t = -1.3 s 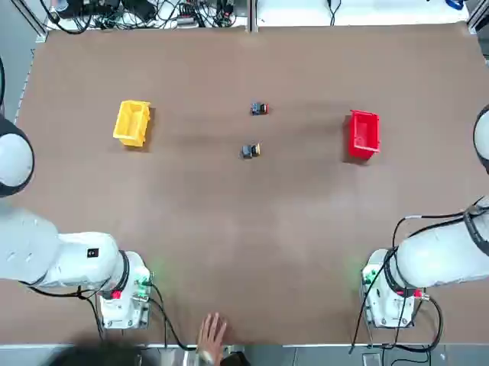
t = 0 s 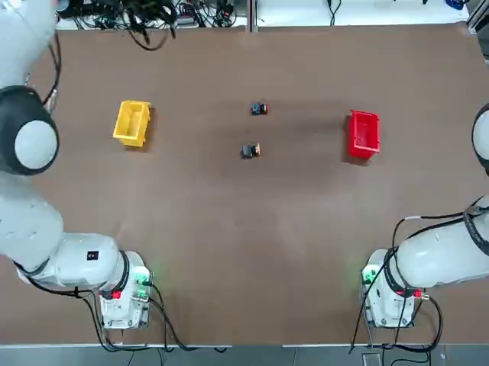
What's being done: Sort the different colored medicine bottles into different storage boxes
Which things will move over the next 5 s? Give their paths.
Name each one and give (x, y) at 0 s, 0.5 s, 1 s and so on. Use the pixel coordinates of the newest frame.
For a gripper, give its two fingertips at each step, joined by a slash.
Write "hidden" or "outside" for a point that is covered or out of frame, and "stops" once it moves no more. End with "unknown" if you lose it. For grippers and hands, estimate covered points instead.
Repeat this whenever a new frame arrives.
dark bottle with yellow cap: (251, 151) (251, 151) (251, 151) (251, 151) (251, 151) (251, 151) (249, 148) (241, 131) (233, 114) (178, 100) (135, 102)
left gripper: (148, 44)/(173, 37) (202, 79)/(222, 65) (235, 117)/(248, 98) (238, 136)/(249, 118) (242, 155)/(251, 138) (243, 164)/(251, 148) (242, 165)/(248, 149) (235, 143)/(240, 130) (228, 120)/(231, 111) (171, 104)/(177, 97) (129, 106)/(136, 100)
right gripper: outside (391, 0)/(410, 11) (358, 14)/(382, 27) (344, 16)/(365, 32) (330, 18)/(349, 37) (326, 18)/(342, 40) (325, 19)/(341, 41) (317, 23)/(333, 45) (309, 28)/(325, 50) (289, 45)/(301, 68) (269, 75)/(277, 94)

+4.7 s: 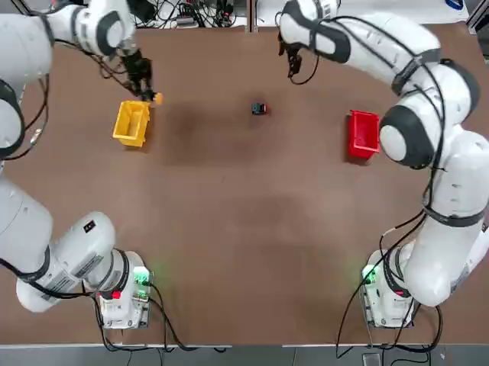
dark bottle with yellow cap: (152, 97) (124, 105) (128, 118) (131, 122) stops
dark bottle with red cap: (260, 109) (260, 109) (260, 109) (260, 109) (260, 108) (298, 98) (334, 93) (359, 108) (371, 120) (366, 127) (361, 133)
left gripper: (145, 101)/(151, 95) (118, 109)/(125, 104) (114, 112)/(126, 104) (109, 103)/(125, 85) (96, 63)/(118, 46) outside outside outside outside outside outside
right gripper: (280, 55)/(290, 77) (261, 88)/(268, 106) (259, 102)/(264, 117) (260, 105)/(264, 118) (259, 103)/(263, 113) (297, 92)/(303, 100) (332, 87)/(340, 92) (356, 103)/(364, 106) (371, 106)/(382, 109) (373, 91)/(391, 93) (374, 78)/(399, 80)

